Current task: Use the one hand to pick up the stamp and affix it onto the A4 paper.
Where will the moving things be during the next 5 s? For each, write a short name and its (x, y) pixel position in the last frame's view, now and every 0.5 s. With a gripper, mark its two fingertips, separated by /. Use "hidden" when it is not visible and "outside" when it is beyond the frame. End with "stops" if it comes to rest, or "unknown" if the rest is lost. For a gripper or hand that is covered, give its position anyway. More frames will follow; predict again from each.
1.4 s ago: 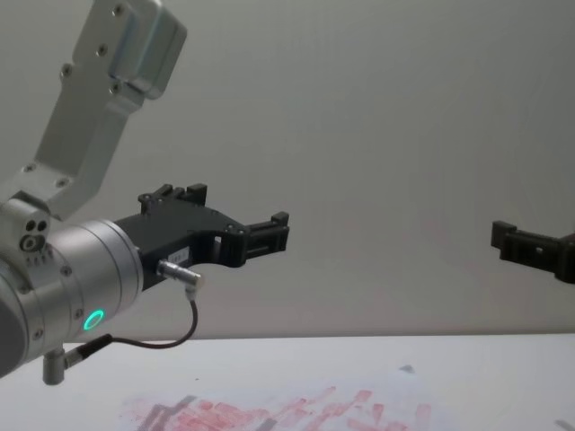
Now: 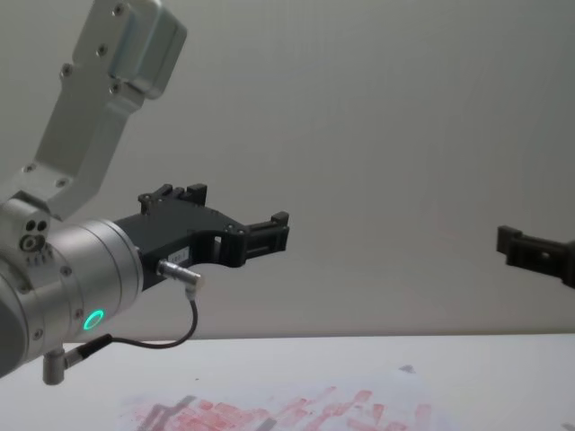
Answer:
wooden stamp: hidden hidden hidden hidden hidden hidden hidden hidden (512, 353) (491, 368) (456, 394)
right gripper: (504, 237)/(573, 218) outside outside outside outside outside outside outside (515, 364)/(545, 350) (494, 377)/(525, 366) (461, 400)/(491, 393)

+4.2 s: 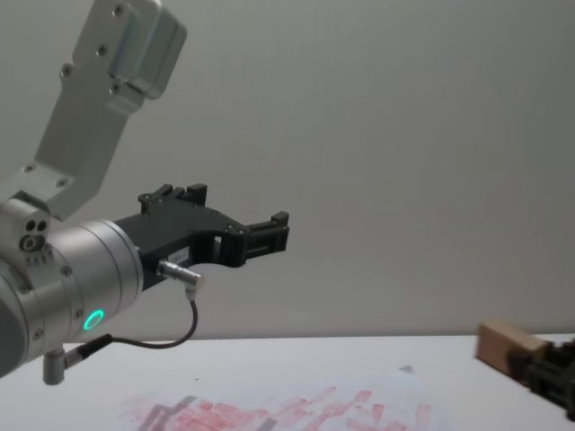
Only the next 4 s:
wooden stamp: (512, 353) (477, 379) (441, 404) (406, 429) (466, 402) (526, 374) (573, 351) hidden hidden
right gripper: (515, 364)/(545, 350) (481, 386)/(512, 377) (447, 409)/(478, 404) (413, 429)/(444, 429) outside outside outside outside outside

